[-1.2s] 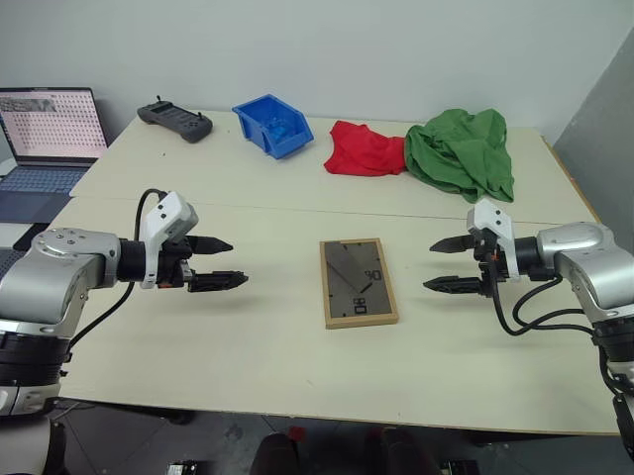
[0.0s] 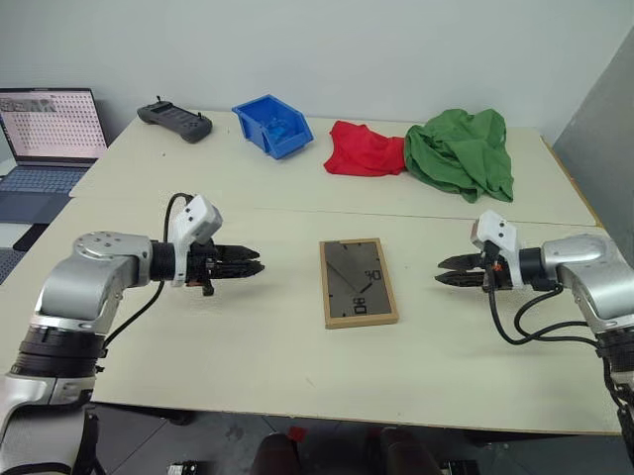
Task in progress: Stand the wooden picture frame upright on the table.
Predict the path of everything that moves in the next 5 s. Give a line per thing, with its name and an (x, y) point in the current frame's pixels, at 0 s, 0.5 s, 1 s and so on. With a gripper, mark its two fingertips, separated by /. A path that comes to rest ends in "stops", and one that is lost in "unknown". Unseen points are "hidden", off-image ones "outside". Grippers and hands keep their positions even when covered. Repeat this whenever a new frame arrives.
wooden picture frame: (357, 282) (357, 282) (354, 282) (341, 278) (324, 272) (333, 235) (336, 204) (324, 204) (321, 220) (333, 228) (334, 232)
left gripper: (261, 254)/(265, 267) (294, 289)/(294, 291) (311, 281)/(306, 290) (320, 284)/(314, 292) (327, 291)/(321, 295) (340, 264)/(335, 271) (343, 243)/(338, 251) (330, 242)/(326, 250) (327, 250)/(322, 257) (337, 258)/(332, 265) (334, 254)/(328, 262)
right gripper: (437, 265)/(434, 278) (414, 280)/(414, 282) (390, 283)/(390, 285) (379, 285)/(379, 287) (371, 287)/(371, 289) (365, 219)/(362, 226) (348, 179)/(335, 197) (372, 179)/(355, 210) (401, 176)/(390, 213) (360, 179)/(358, 211) (354, 191)/(357, 214)

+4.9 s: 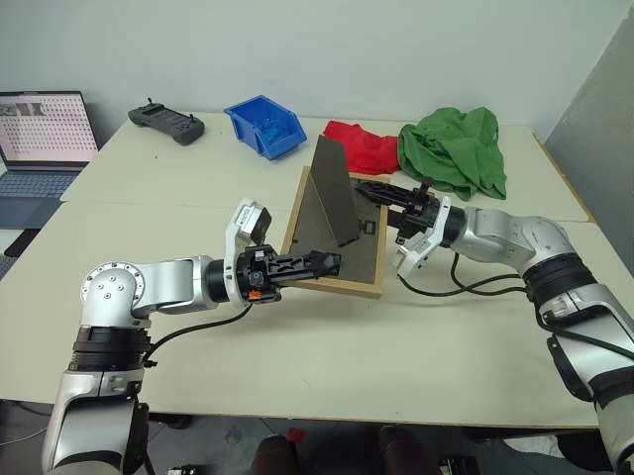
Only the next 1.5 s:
wooden picture frame: (337, 232) (324, 236) (339, 216) (348, 208)
left gripper: (341, 262)/(335, 269) (306, 222)/(301, 232) (279, 221)/(292, 234) (260, 248)/(294, 266)
right gripper: (355, 186)/(359, 209) (352, 212)/(351, 236) (353, 227)/(345, 244) (354, 237)/(342, 252)

